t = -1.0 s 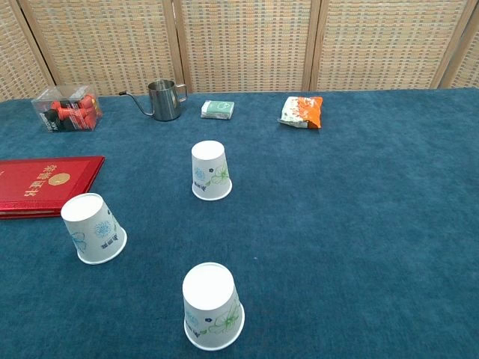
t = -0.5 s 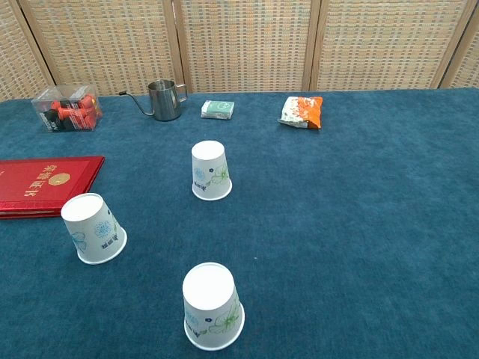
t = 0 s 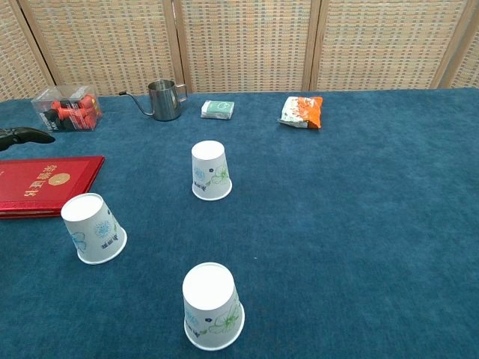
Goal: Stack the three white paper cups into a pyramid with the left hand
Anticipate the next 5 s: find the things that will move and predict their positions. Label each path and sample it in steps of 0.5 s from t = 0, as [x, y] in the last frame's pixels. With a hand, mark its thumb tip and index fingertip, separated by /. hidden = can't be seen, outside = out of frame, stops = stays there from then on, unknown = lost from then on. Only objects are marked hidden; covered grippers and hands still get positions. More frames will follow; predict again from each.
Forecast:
white paper cup with blue flower print: [94, 229] [94, 229] [90, 223] [101, 242] [118, 285] [132, 302] [136, 304] stops
white paper cup with green flower print: [211, 171] [211, 171] [211, 171] [211, 171] [211, 171] [211, 171] [211, 171] [211, 171] [211, 171] [215, 170] [219, 163]
left robot hand: [0, 213]/[55, 140] [73, 249]/[121, 183] [84, 238]/[107, 197] [93, 262]/[122, 221] [106, 307]/[143, 266] [110, 324]/[178, 262] [106, 257]/[182, 160] [131, 174]/[185, 92] [176, 169]/[218, 104] [203, 174]/[225, 137] [213, 168]/[225, 136]

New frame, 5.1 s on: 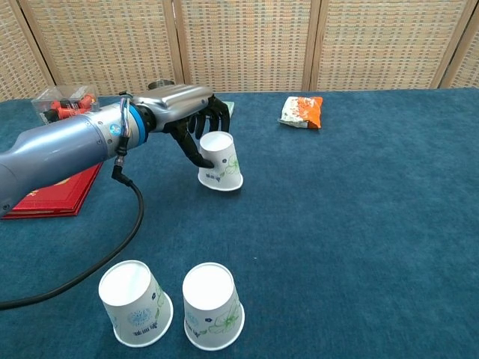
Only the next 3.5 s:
white paper cup with green flower print: [219, 162] [186, 136] [149, 191] [160, 240] [170, 256] [166, 259] [172, 257] [172, 257]
left robot hand: [214, 166]/[225, 134] [174, 140]/[194, 103] [125, 195]/[164, 154] [133, 245]/[182, 202] [144, 262]/[193, 221] [139, 266]/[189, 226] [131, 273]/[232, 198] [83, 223]/[180, 116]

